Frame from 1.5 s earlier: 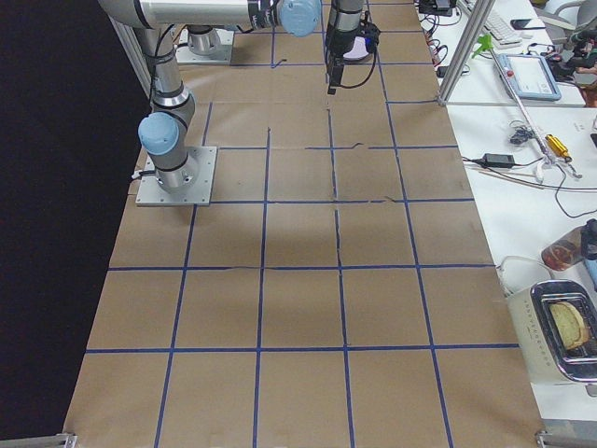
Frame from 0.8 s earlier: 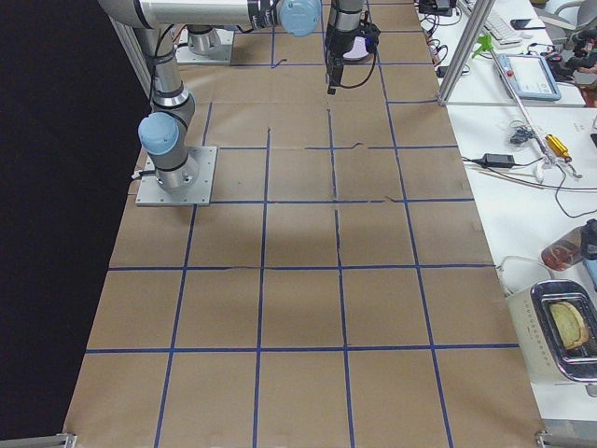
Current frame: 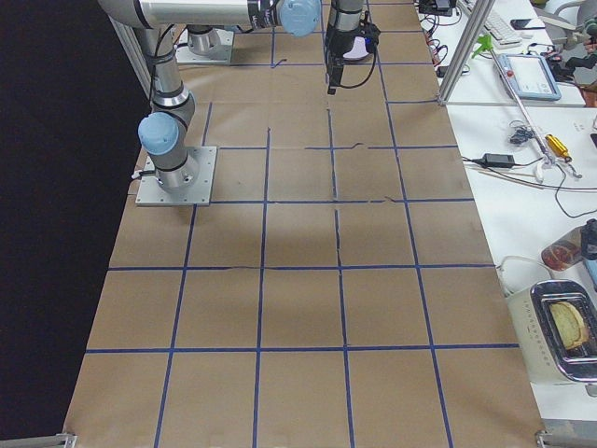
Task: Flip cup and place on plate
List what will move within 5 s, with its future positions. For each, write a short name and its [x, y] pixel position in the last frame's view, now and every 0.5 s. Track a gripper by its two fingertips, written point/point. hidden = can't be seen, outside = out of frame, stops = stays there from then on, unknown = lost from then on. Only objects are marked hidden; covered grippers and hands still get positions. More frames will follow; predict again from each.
right gripper: outside outside [354, 27]/[354, 21] [354, 36]/[354, 29] [354, 45]/[354, 39] [354, 44]/[354, 37] [353, 43]/[353, 35] outside outside outside outside

